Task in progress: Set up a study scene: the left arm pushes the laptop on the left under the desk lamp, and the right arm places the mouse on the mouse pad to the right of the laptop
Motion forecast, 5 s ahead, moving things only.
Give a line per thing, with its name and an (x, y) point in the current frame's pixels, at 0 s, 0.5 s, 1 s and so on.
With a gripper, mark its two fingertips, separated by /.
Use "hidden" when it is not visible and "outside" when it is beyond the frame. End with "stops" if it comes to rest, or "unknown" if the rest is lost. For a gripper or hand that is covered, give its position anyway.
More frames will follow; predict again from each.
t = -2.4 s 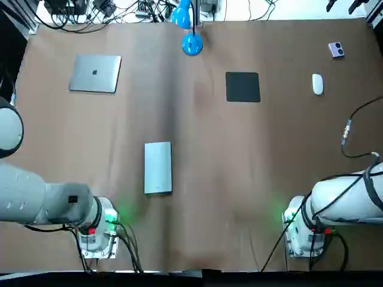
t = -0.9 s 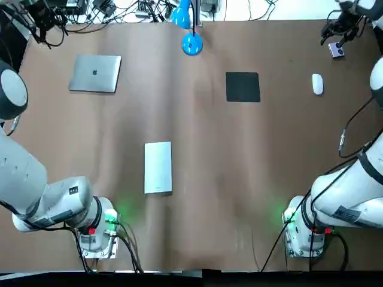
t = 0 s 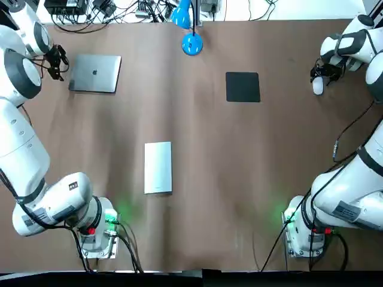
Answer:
silver laptop: (96, 73) (96, 73) (96, 73) (97, 73) (104, 73) (113, 73) (126, 74) (137, 76) (150, 75) (162, 76) (173, 77)
white computer mouse: (318, 84) (318, 84) (318, 84) (316, 76) (296, 62) (268, 62) (251, 74) (247, 78) stops
left gripper: (63, 81)/(61, 80) (65, 83)/(63, 82) (67, 85)/(65, 84) (71, 84)/(69, 83) (79, 82)/(77, 80) (89, 80)/(86, 80) (101, 80)/(99, 80) (112, 81)/(110, 80) (125, 83)/(123, 83) (137, 85)/(135, 85) (149, 87)/(146, 86)
right gripper: (311, 82)/(327, 85) (312, 84)/(325, 86) (312, 85)/(324, 87) (310, 77)/(322, 78) (291, 63)/(302, 64) (263, 63)/(274, 64) (245, 74)/(256, 75) (241, 78)/(253, 79) (240, 80)/(251, 81) (241, 76)/(256, 77) (260, 53)/(276, 55)

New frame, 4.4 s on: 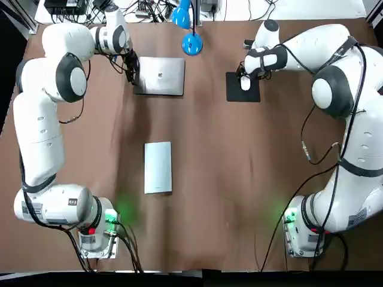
silver laptop: (160, 76) (170, 77) (181, 77) (188, 78) (195, 80) (199, 81) stops
left gripper: (135, 85)/(133, 84) (146, 87)/(144, 86) (157, 89)/(154, 89) (164, 92)/(161, 92) (171, 96)/(168, 95) (171, 94)/(169, 93) (162, 84)/(160, 83) (139, 71)/(137, 69) (111, 59)/(109, 57) (88, 50)/(86, 48) outside
right gripper: (238, 80)/(253, 82) (254, 58)/(270, 59) (289, 35)/(306, 37) (304, 23)/(323, 25) (315, 13)/(336, 14) (320, 8)/(343, 9) stops

